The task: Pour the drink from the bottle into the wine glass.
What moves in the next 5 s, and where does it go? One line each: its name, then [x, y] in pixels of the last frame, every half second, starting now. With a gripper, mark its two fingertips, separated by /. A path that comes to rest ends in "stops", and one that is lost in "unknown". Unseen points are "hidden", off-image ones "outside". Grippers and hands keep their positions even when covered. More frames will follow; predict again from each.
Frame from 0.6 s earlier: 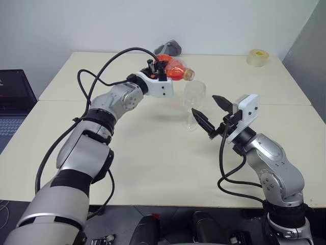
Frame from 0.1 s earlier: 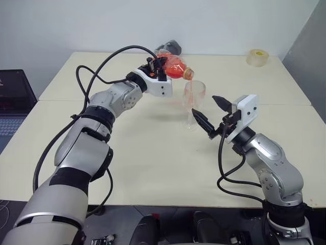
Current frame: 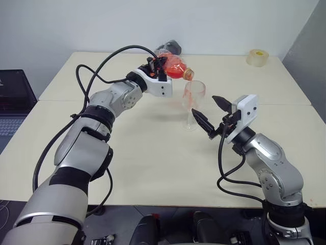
clear plastic bottle of red drink: [171, 65] [171, 62] [171, 59] [171, 57] [171, 58] [170, 57] [169, 58] [152, 71] [112, 97] [108, 97] [108, 97]
left gripper: [167, 57]/[166, 72] [167, 54]/[166, 69] [167, 51]/[166, 66] [166, 49]/[165, 64] [166, 49]/[165, 64] [164, 49]/[164, 64] [160, 52]/[165, 66] [142, 71]/[154, 78] [102, 101]/[117, 101] [95, 105]/[115, 105] [90, 110]/[116, 111]
right gripper: [192, 109]/[212, 96] [191, 108]/[211, 96] [190, 108]/[211, 96] [190, 108]/[210, 96] [189, 108]/[209, 96] [189, 108]/[209, 96] [188, 111]/[207, 98] [177, 123]/[195, 107] [159, 143]/[170, 122] [161, 143]/[172, 123] [166, 142]/[179, 123]

